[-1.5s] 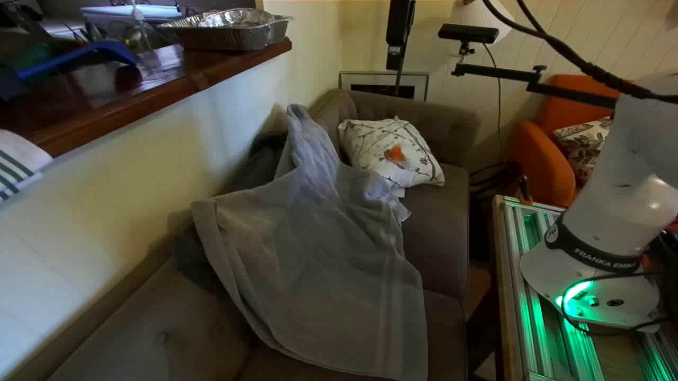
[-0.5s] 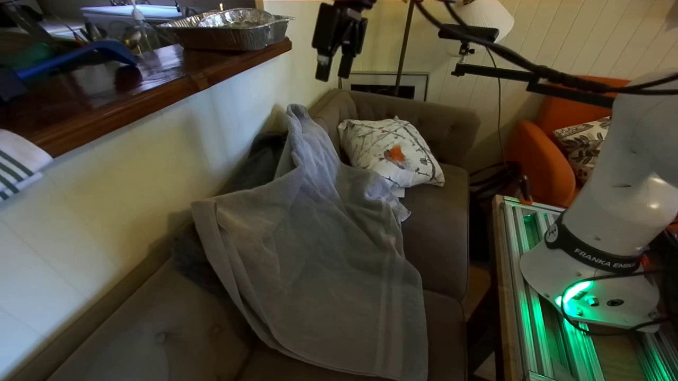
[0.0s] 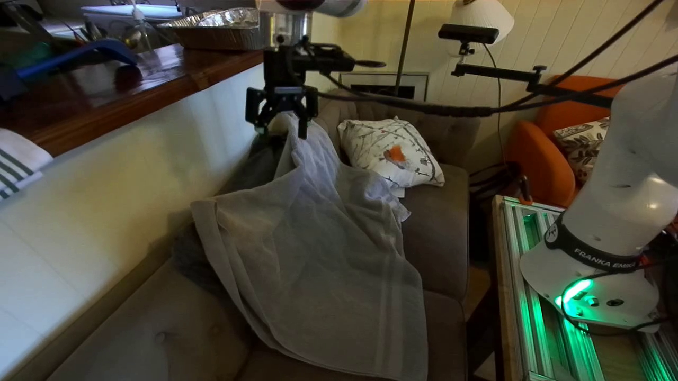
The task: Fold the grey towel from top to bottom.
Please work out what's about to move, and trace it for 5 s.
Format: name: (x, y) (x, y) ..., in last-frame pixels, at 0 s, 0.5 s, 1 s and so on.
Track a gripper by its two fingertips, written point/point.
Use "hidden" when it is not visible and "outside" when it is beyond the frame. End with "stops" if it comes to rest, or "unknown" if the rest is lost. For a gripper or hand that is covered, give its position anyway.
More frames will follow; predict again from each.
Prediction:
grey towel: (324, 259) (324, 259) (324, 259) (324, 259) (324, 259) (324, 259) (329, 261) (342, 266) (348, 272) (354, 279) (358, 283)
gripper: (302, 137)/(267, 143) (271, 154)/(231, 156) (260, 168)/(220, 168) (232, 191)/(192, 188) (214, 197)/(181, 195) (206, 208)/(195, 208) (208, 207)/(206, 207) (283, 216)/(281, 217) (357, 251)/(355, 252) (399, 287)/(396, 288) (403, 291)/(401, 291)

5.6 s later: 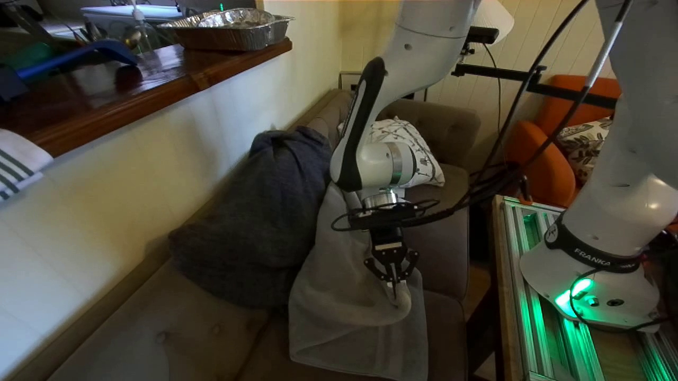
gripper: (402, 296)/(400, 296) (415, 322)/(413, 322) (424, 334)/(415, 336) (421, 279)/(395, 281) (397, 242)/(368, 238) (391, 224)/(365, 218) (378, 175)/(357, 166) (378, 172)/(356, 164) (379, 163)/(357, 158) (375, 161)/(353, 156) (373, 161)/(351, 156)

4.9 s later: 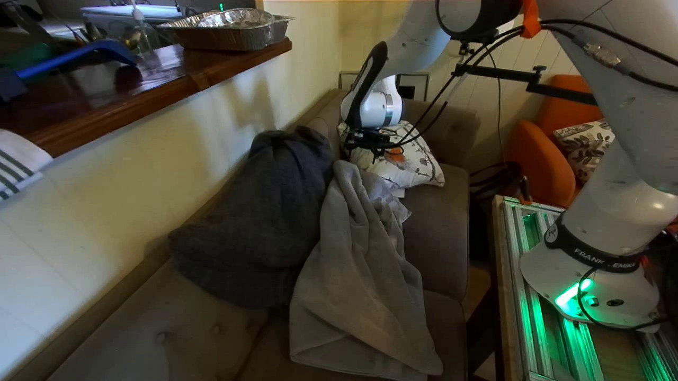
gripper: (373, 161)/(351, 156) (371, 161)/(350, 157) (364, 172)/(351, 170) (361, 175)/(354, 175) (356, 177)/(355, 177) (367, 166)/(366, 166) (392, 169)/(391, 169) (423, 184)/(422, 184) (425, 189)/(422, 189) (406, 164)/(389, 165) (376, 163)/(350, 162)

